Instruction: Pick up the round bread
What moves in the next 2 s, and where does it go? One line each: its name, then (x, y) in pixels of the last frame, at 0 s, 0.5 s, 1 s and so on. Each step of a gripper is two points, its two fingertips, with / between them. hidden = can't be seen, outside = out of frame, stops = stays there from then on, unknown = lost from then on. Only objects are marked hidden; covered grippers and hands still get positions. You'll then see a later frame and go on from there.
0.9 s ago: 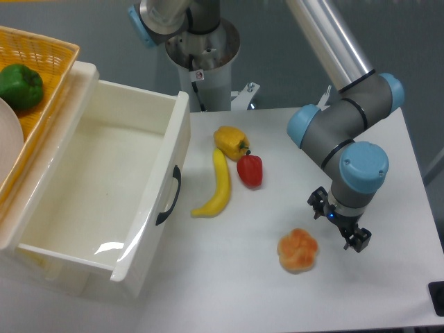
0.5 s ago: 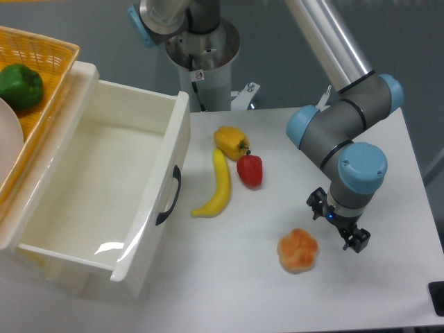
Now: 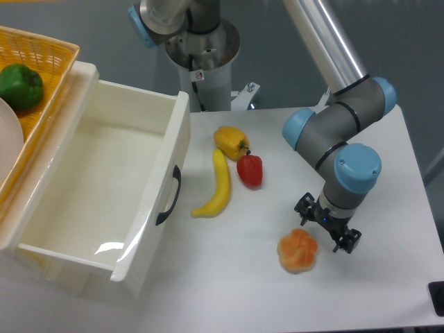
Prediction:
round bread roll: (298, 250) (298, 250) (297, 253) (304, 252) (314, 248)
gripper: (336, 248)/(305, 224) (320, 249)/(288, 228) (305, 250)/(293, 241) (308, 246)/(308, 246) (331, 228)/(331, 228)

